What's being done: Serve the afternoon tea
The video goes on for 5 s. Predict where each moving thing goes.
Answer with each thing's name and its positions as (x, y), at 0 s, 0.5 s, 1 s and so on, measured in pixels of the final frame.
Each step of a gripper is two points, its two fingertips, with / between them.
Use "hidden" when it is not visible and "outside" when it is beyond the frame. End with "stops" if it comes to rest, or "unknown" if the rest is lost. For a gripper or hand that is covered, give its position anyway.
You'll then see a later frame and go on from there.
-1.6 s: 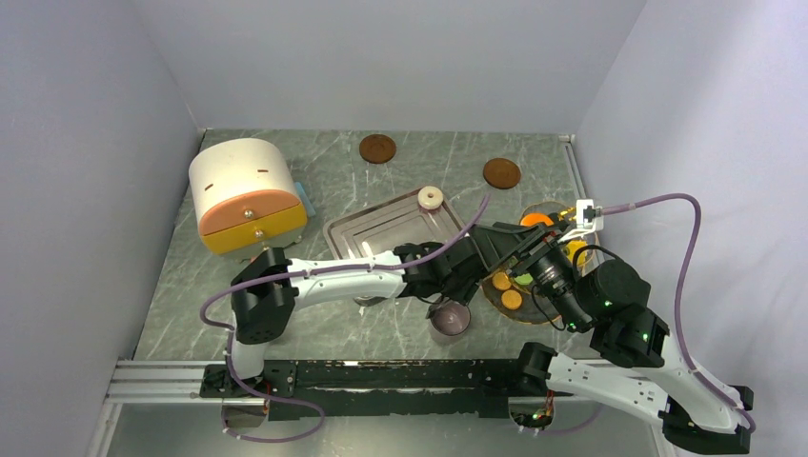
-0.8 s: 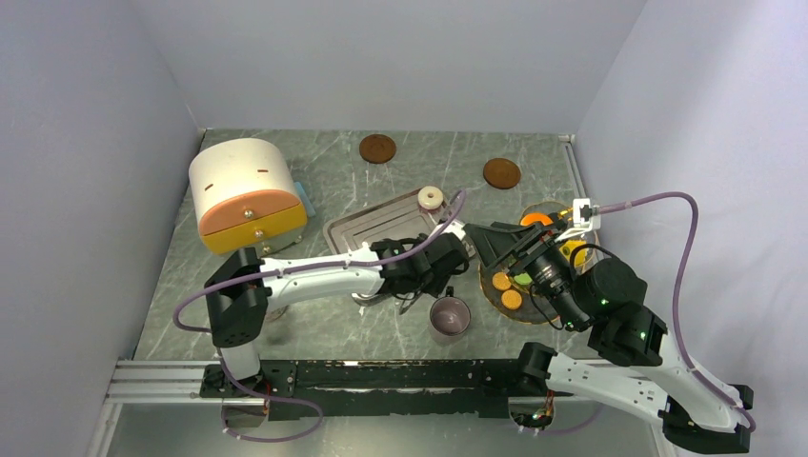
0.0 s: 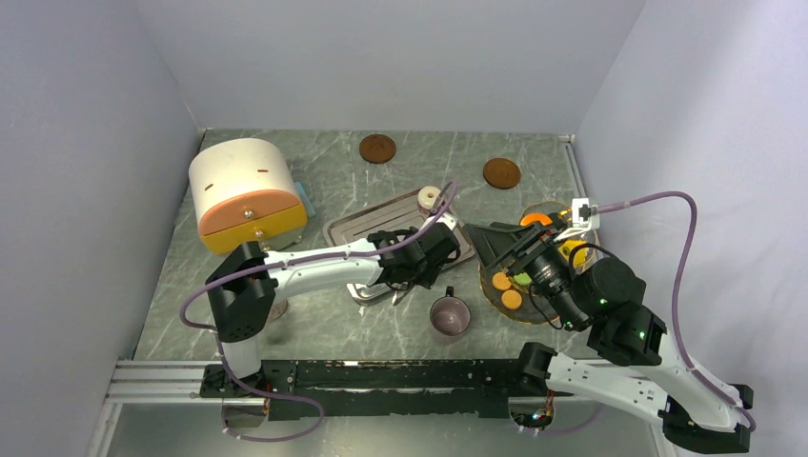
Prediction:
metal tongs: (415, 271) (415, 274) (413, 275) (410, 275) (410, 275) (408, 272) (407, 268) (409, 263) (432, 265) (452, 270) (464, 273)
robot's left gripper: (411, 265)/(429, 276) (412, 272)/(429, 283) (405, 272)/(421, 281) (402, 271)/(418, 280) (403, 273)/(417, 281) (402, 272)/(415, 279) (401, 269)/(413, 276) (408, 263)/(420, 270) (434, 265)/(445, 272) (452, 272)/(463, 279) (463, 278)/(473, 285)

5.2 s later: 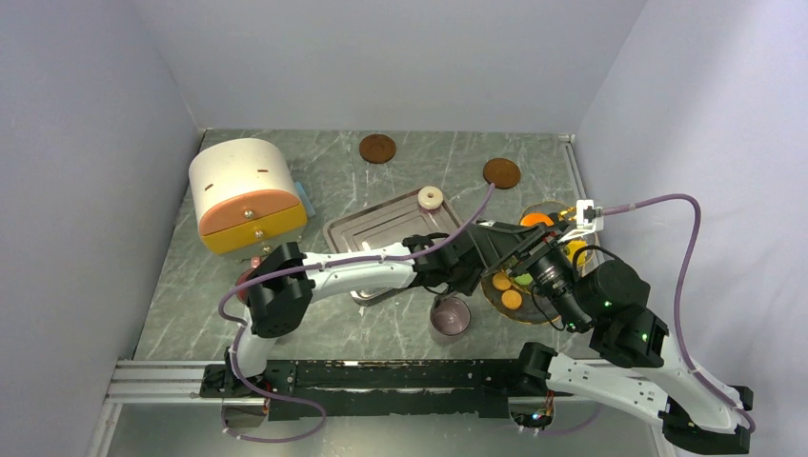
metal tongs: (468, 274) (476, 276) (480, 278) (481, 279) (479, 278) (477, 278) (476, 278) (459, 270) (437, 259) (410, 231) (411, 224)
robot's left gripper: (466, 279)/(476, 287) (473, 280)/(483, 287) (478, 281)/(488, 288) (486, 282)/(495, 289) (482, 282)/(492, 289) (477, 277)/(487, 284) (469, 277)/(485, 288) (465, 276)/(479, 286) (445, 262)/(460, 270) (399, 225)/(416, 231) (400, 222)/(418, 231)

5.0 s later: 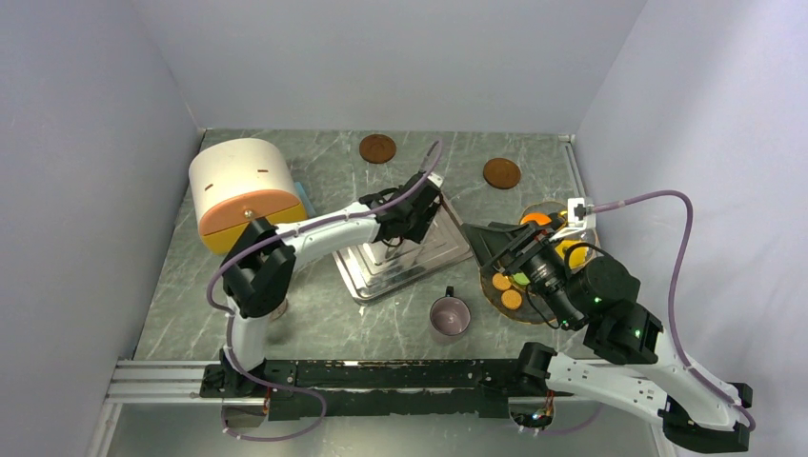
metal tongs: (412, 223) (417, 222) (415, 224) (412, 227) (412, 228) (412, 230) (412, 230) (408, 221) (432, 242) (456, 260) (467, 268)
robot's left gripper: (401, 222)/(419, 232) (408, 219)/(426, 230) (404, 229)/(421, 239) (403, 228)/(421, 238) (403, 228)/(421, 239) (403, 231)/(422, 242) (404, 234)/(419, 242) (407, 222)/(421, 229) (434, 251)/(447, 260) (460, 266)/(472, 276) (465, 271)/(477, 280)

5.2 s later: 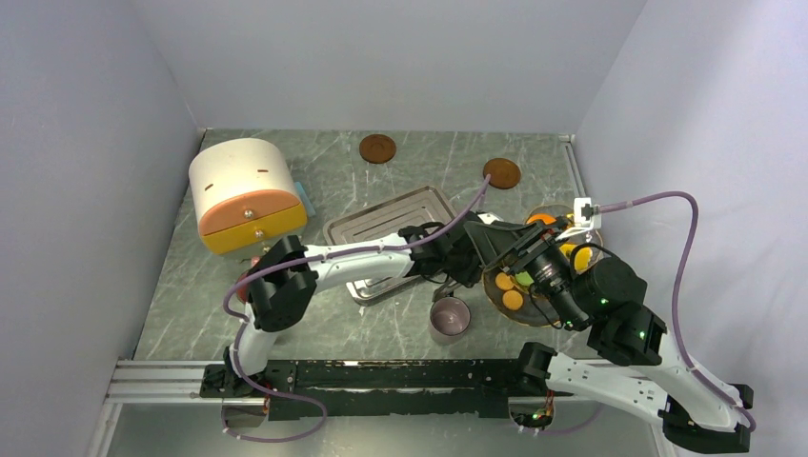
metal tongs: (470, 269) (470, 271) (468, 273) (473, 273) (477, 274) (481, 274) (481, 274) (478, 274) (468, 277) (454, 277) (439, 278)
robot's left gripper: (468, 272)/(480, 281) (468, 272)/(480, 282) (469, 276)/(480, 287) (471, 280)/(481, 292) (481, 278)/(490, 290) (485, 279)/(494, 291) (480, 277)/(494, 294) (477, 275)/(492, 293) (469, 274)/(484, 292) (458, 274)/(473, 290) (439, 271)/(454, 283)

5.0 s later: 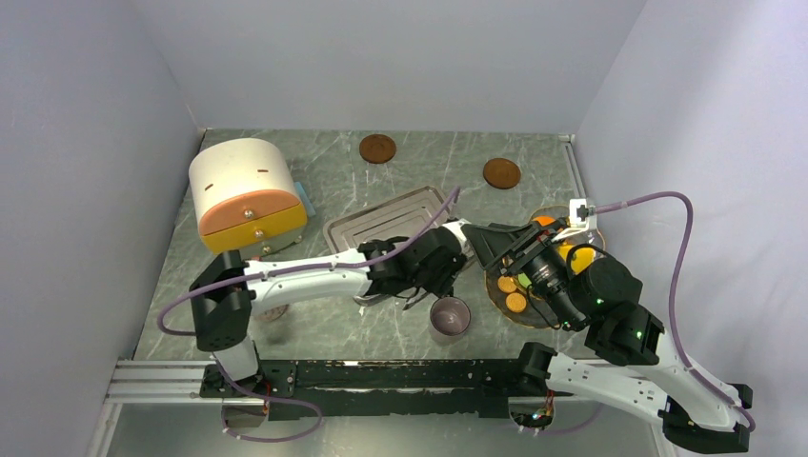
metal tongs: (438, 278) (382, 274) (369, 271) (370, 275) stops
robot's left gripper: (436, 270)/(451, 282) (384, 265)/(402, 273) (361, 265)/(379, 270) (353, 274)/(379, 281) (354, 246)/(389, 255) (318, 220)/(354, 236) (310, 232)/(345, 250) stops
robot's right gripper: (464, 224)/(489, 223) (461, 226)/(486, 224) (460, 227)/(485, 225) (458, 227)/(483, 226) (428, 227)/(460, 221) (390, 200)/(421, 192) (412, 160)/(412, 160) (451, 165)/(451, 165) (476, 169)/(476, 169) (491, 166)/(491, 165) (487, 176)/(487, 176)

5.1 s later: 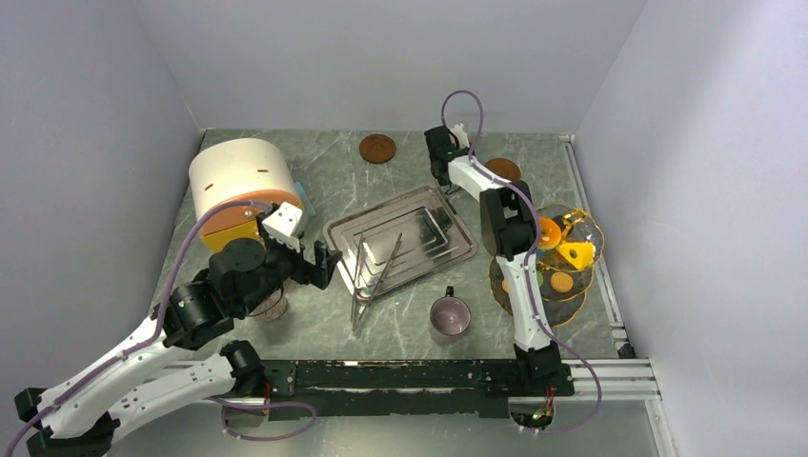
round brown coaster: (377, 148) (377, 148) (377, 148) (377, 148) (377, 148) (377, 148) (377, 148) (383, 151) (405, 162) (427, 172) (427, 172)
robot's left gripper: (305, 232)/(341, 251) (335, 223)/(364, 236) (424, 181)/(447, 184) (475, 189)/(482, 189) (474, 192)/(483, 192) (398, 148)/(400, 148) (379, 156)/(380, 156) (385, 154)/(387, 154) (416, 168)/(418, 168) (432, 172)/(438, 172) (378, 114)/(395, 113)
robot's right gripper: (483, 176)/(483, 176) (459, 134)/(464, 133) (494, 139)/(536, 144) (528, 181)/(567, 179) (499, 187)/(539, 188) (498, 191)/(536, 190) (482, 189)/(519, 188) (477, 184)/(512, 184) (482, 187)/(517, 186) (476, 182)/(512, 183) (451, 167)/(466, 170)

